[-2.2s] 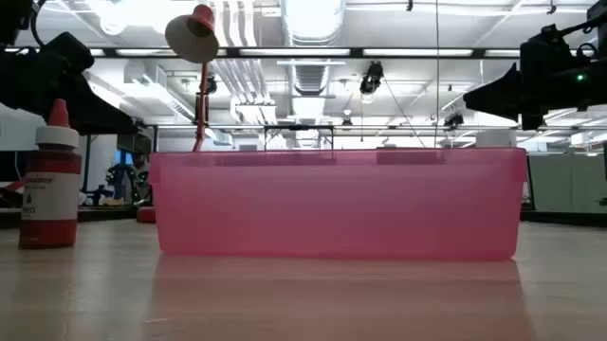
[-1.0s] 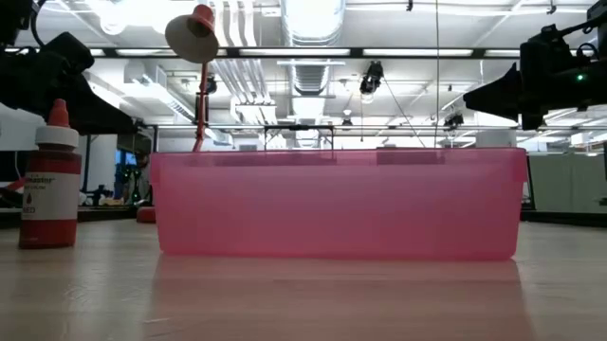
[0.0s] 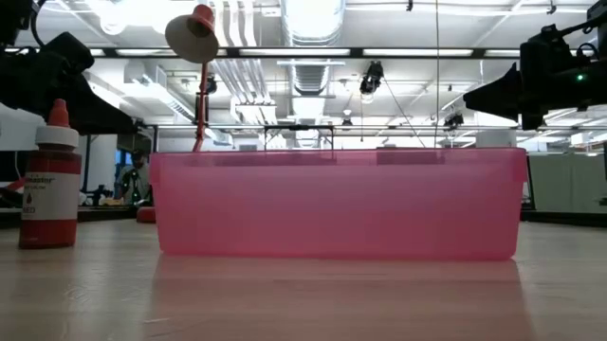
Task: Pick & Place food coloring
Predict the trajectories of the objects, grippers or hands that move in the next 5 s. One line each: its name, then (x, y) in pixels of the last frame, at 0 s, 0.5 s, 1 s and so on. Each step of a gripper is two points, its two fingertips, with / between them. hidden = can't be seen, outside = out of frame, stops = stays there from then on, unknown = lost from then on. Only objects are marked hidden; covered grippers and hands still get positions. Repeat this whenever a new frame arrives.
robot's right gripper: (462, 100)/(464, 106) (458, 62)/(461, 74) (432, 12)/(438, 28) (428, 21)/(440, 40) (441, 72)/(456, 81) (462, 124)/(482, 124) (463, 165)/(487, 164) (466, 200)/(489, 198) (466, 215)/(486, 211) (471, 215)/(484, 213) (474, 214)/(478, 213)

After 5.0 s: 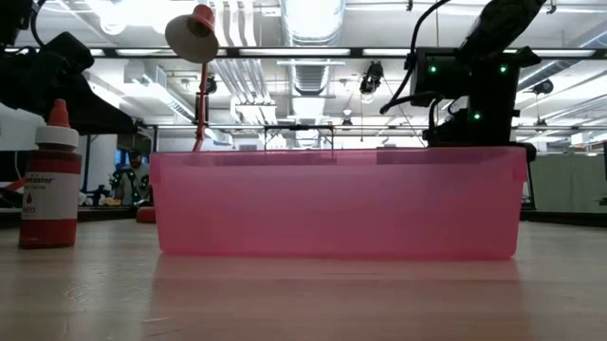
small dark food coloring bottle: hidden hidden (436, 92) (434, 64) (418, 68) (400, 100) hidden hidden hidden hidden hidden
robot's right gripper: (474, 214)/(478, 213) (469, 180)/(473, 179) (432, 84)/(434, 86) (440, 57)/(438, 60) (419, 67)/(417, 70) (396, 97)/(395, 99) (403, 152)/(401, 153) (408, 193)/(407, 192) (408, 214)/(407, 213) (410, 209)/(406, 206) (400, 144)/(395, 146)

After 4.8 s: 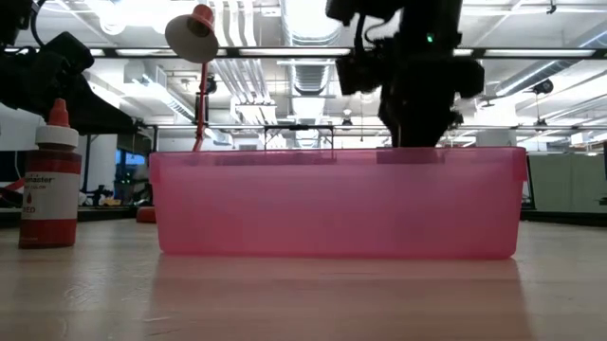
robot's right gripper: (407, 181)/(401, 179) (392, 90)/(390, 100) (386, 52)/(401, 64) (427, 92)/(445, 95) (473, 151)/(495, 152) (493, 187)/(505, 185) (495, 212)/(503, 207) (491, 218)/(497, 212) (494, 218)/(499, 214) stops

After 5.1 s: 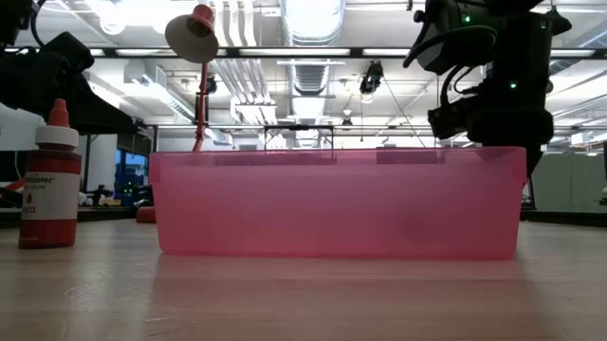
small dark food coloring bottle: hidden hidden (468, 126) (420, 78) (395, 104) hidden hidden hidden hidden hidden hidden
robot's right gripper: (503, 215)/(504, 214) (503, 181)/(502, 181) (466, 114)/(466, 116) (424, 76)/(423, 80) (410, 109)/(404, 111) (386, 155)/(378, 154) (402, 181)/(393, 180) (410, 201)/(402, 200) (418, 208)/(409, 207) (425, 213)/(410, 211) (415, 177)/(395, 174)

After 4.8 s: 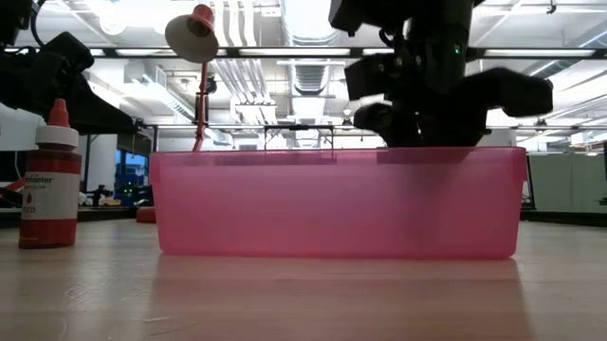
robot's right gripper: (430, 200)/(409, 197) (392, 126)/(378, 127) (415, 65)/(416, 75) outside/(477, 28) outside outside outside outside outside outside outside

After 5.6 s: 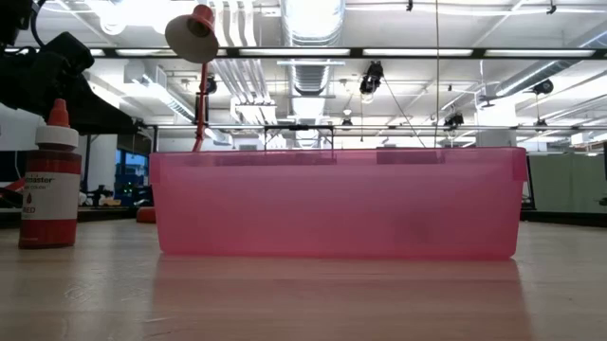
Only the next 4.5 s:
robot's right gripper: outside outside outside (423, 65)/(418, 71) (397, 113)/(387, 115) (419, 179)/(409, 179) (417, 200)/(406, 198) (428, 213)/(417, 212) (434, 214)/(414, 211) (421, 176)/(395, 174)

